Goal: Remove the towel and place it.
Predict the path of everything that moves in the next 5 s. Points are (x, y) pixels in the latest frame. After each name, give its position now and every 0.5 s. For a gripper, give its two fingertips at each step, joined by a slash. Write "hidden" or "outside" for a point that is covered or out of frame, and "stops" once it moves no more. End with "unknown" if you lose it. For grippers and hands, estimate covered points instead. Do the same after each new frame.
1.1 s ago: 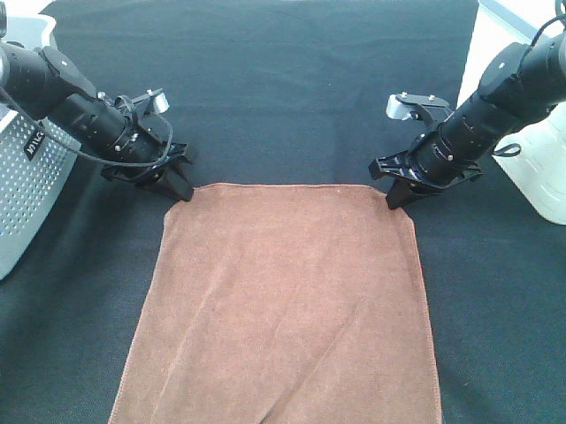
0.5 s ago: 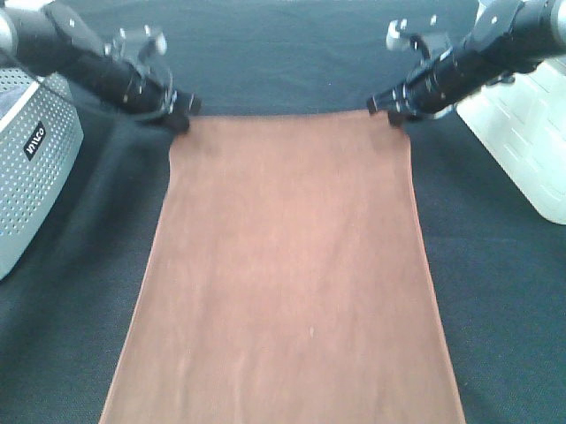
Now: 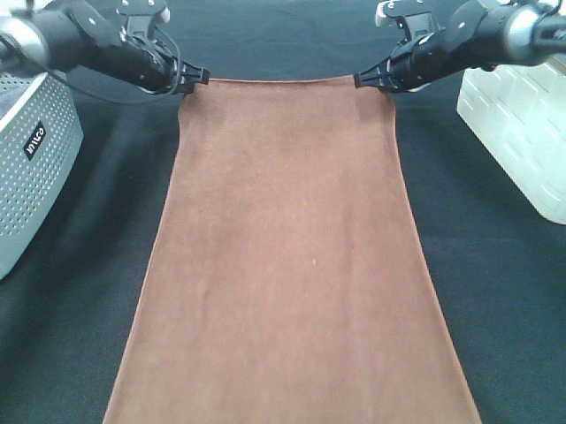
left gripper: (195, 86)/(191, 92) (209, 90)/(206, 97) (217, 103)/(214, 110) (221, 109)/(218, 116) outside outside outside outside outside outside outside
right gripper: (377, 84)/(382, 90) (352, 81)/(356, 88) (342, 95)/(346, 102) (342, 103)/(346, 110) outside outside outside outside outside outside outside

